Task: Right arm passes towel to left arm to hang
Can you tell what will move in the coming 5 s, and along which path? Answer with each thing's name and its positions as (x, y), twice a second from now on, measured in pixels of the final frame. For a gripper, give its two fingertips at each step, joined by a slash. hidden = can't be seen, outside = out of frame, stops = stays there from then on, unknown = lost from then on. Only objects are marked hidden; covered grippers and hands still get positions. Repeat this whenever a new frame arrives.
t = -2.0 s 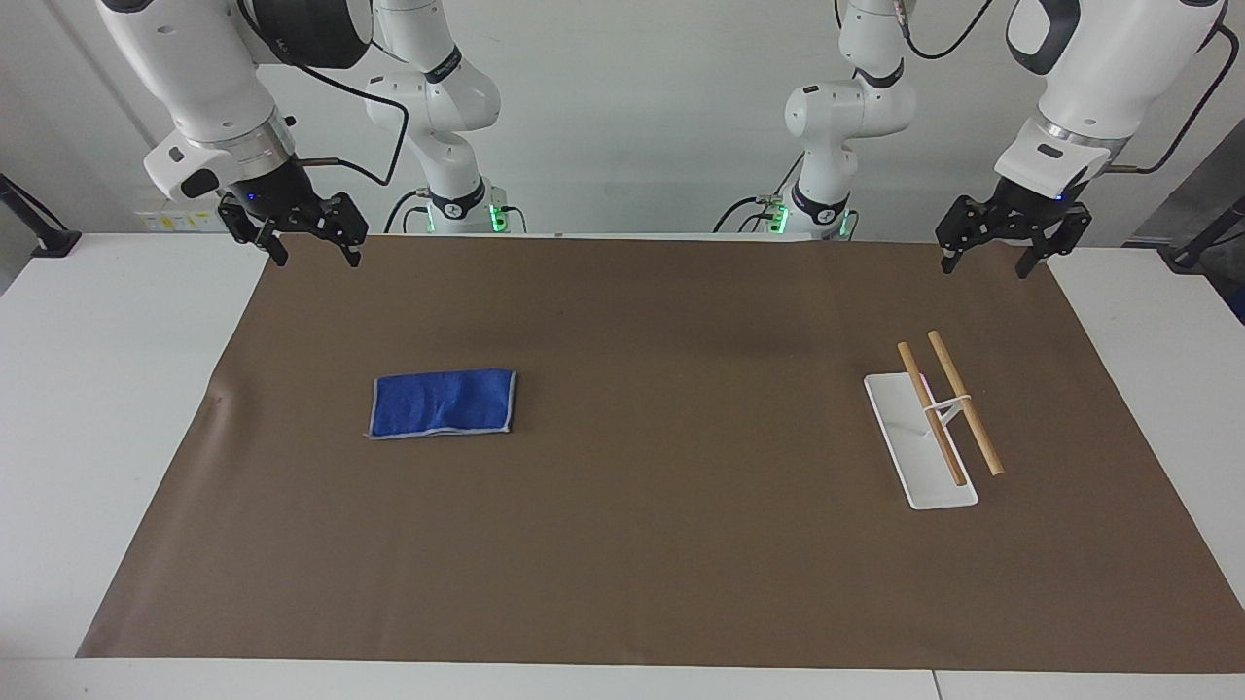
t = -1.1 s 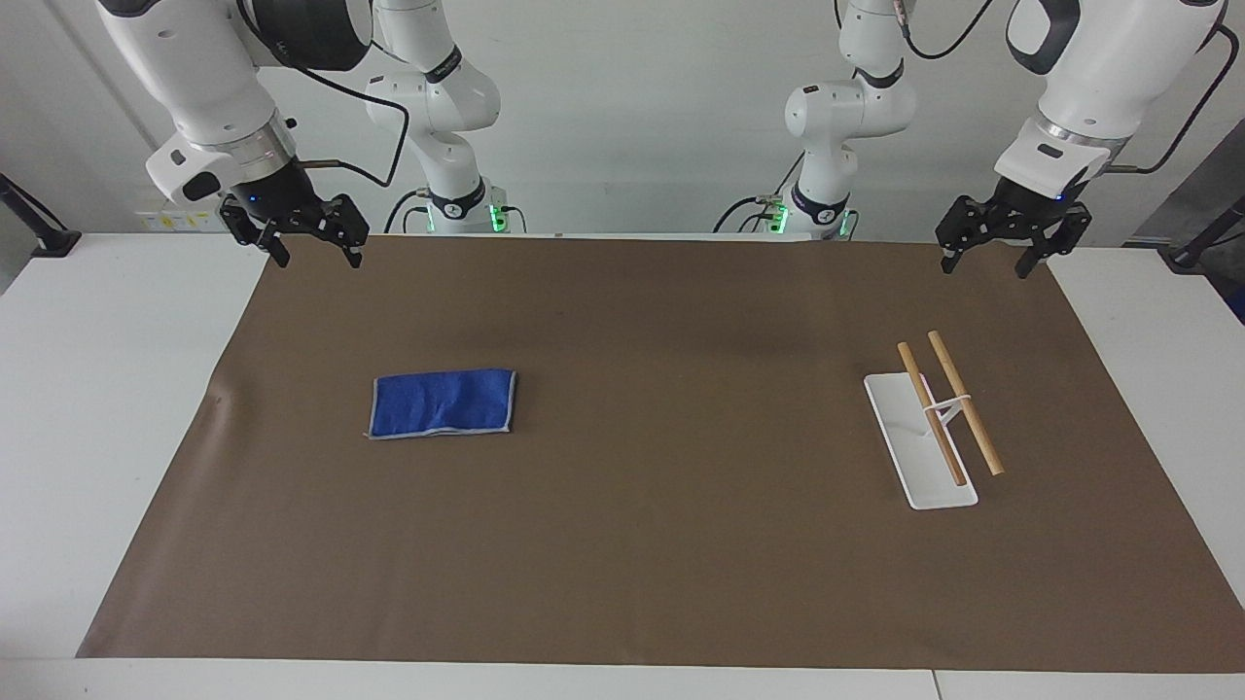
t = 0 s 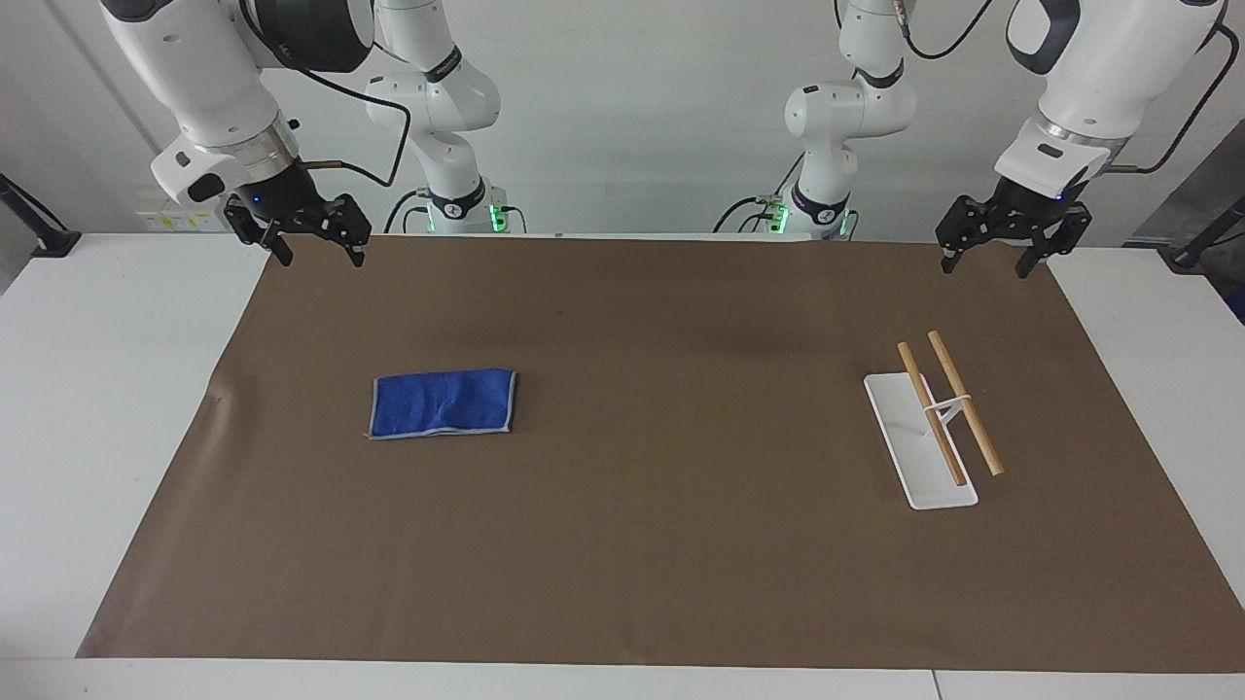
blue towel: (444, 402) (444, 402) (444, 402) (444, 402) (444, 402) (444, 403) (448, 404) (451, 410) (462, 398) (502, 388) (543, 375)
robot's right gripper: (290, 260)/(357, 261) (295, 286)/(360, 287) (333, 343)/(393, 342) (377, 392)/(430, 390) (394, 400)/(446, 396) (401, 402)/(448, 397) (425, 404)/(432, 403) (426, 395)/(429, 395) (450, 381)/(452, 381) (485, 375)/(487, 375) (523, 362)/(524, 362)

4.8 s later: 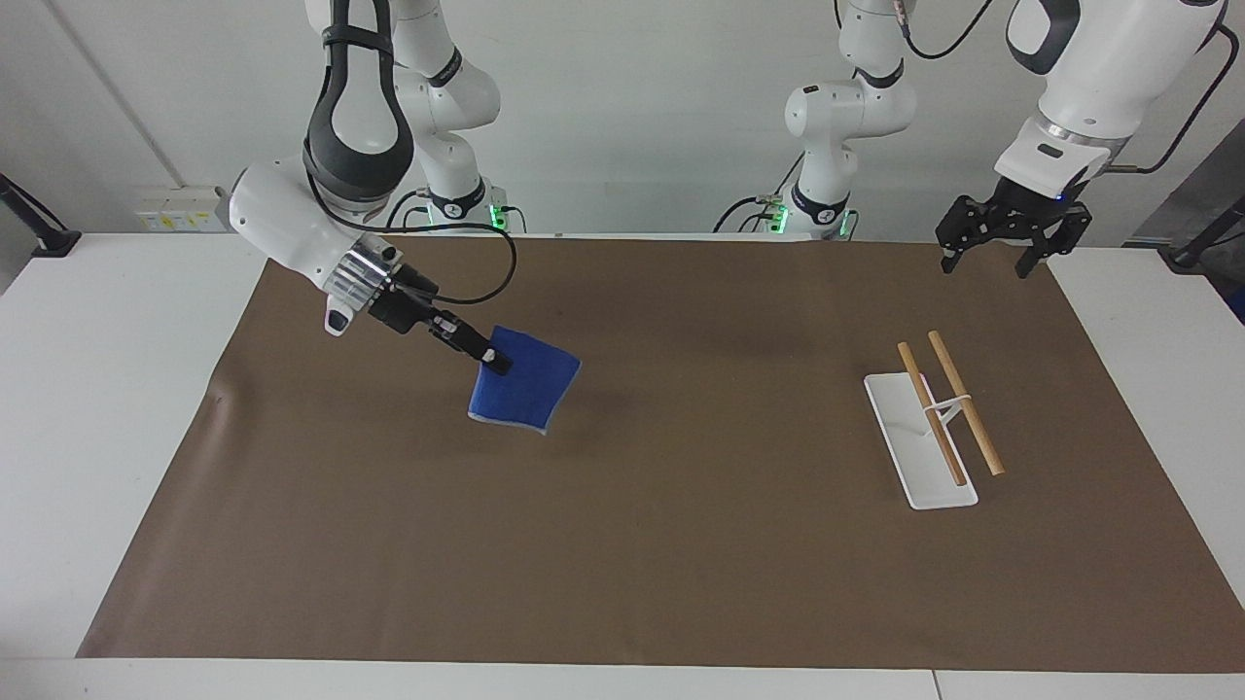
blue towel: (523, 379) (579, 367) (641, 355) (665, 343) (678, 336) (680, 334) (678, 334) (677, 333) (680, 332) (739, 374) (791, 417)
robot's left gripper: (952, 267)/(1021, 269) (949, 267)/(1019, 269) (936, 268)/(1002, 271) (868, 286)/(907, 281) (811, 315)/(828, 302) (754, 317)/(755, 301) (737, 311)/(729, 293) (724, 313)/(720, 305) (718, 308)/(718, 308) (755, 332)/(755, 331) (825, 391)/(824, 391)
robot's right gripper: (508, 368)/(508, 369) (557, 358)/(557, 358) (619, 347)/(619, 347) (639, 338)/(638, 339) (655, 329)/(655, 330) (655, 329)/(655, 330) (655, 329)/(655, 330) (659, 328)/(658, 329) (662, 329)/(661, 330) (653, 331)/(650, 341) (575, 370)/(596, 376)

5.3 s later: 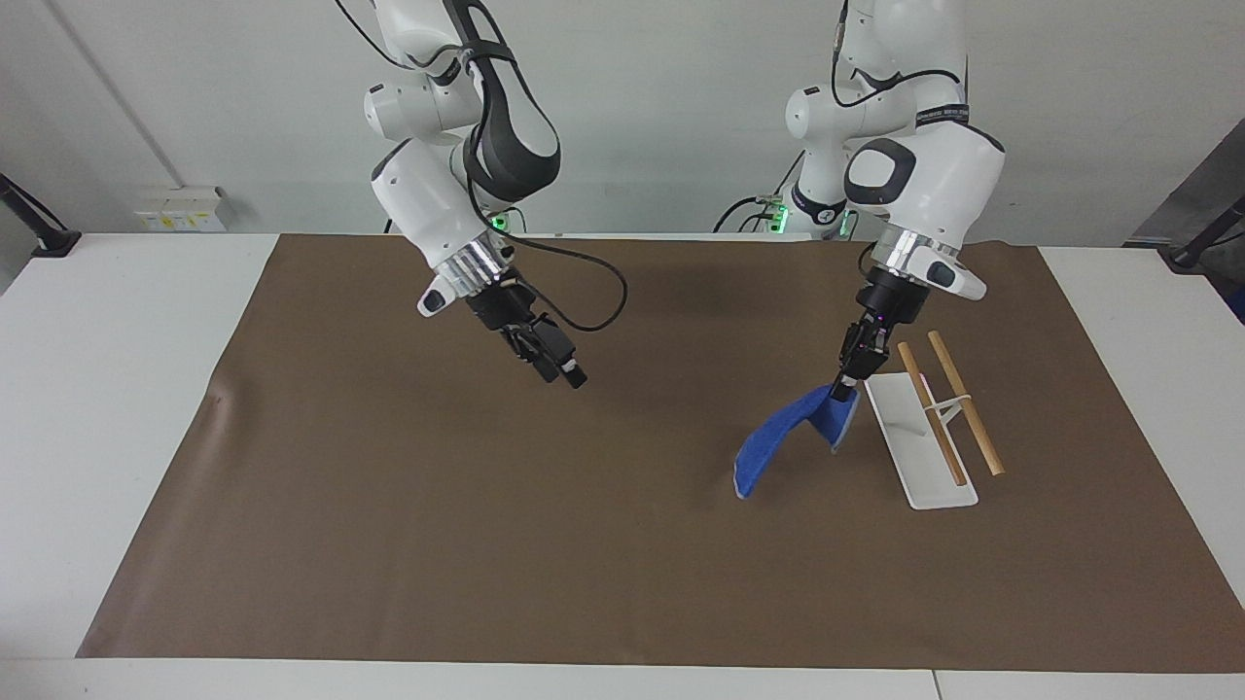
blue towel: (794, 430) (920, 432) (950, 410) (968, 393) (964, 406) (958, 419) (951, 422) stops
robot's left gripper: (892, 407)/(892, 407) (968, 401)/(968, 400) (1019, 344)/(1019, 343) (1038, 347)/(1038, 346) (1035, 399)/(1035, 399) (1028, 422)/(1028, 422) (1045, 435)/(1038, 414) (1053, 432)/(1040, 394) (1022, 372)/(1040, 334) (1014, 252)/(1082, 246) (1000, 263)/(1072, 263)
robot's right gripper: (485, 397)/(525, 401) (394, 381)/(450, 387) (335, 313)/(395, 321) (300, 276)/(362, 283) (300, 278)/(364, 285) (293, 276)/(359, 281) (297, 274)/(362, 279) (303, 268)/(368, 273) (295, 276)/(360, 282) (288, 264)/(355, 269) (289, 264)/(355, 268)

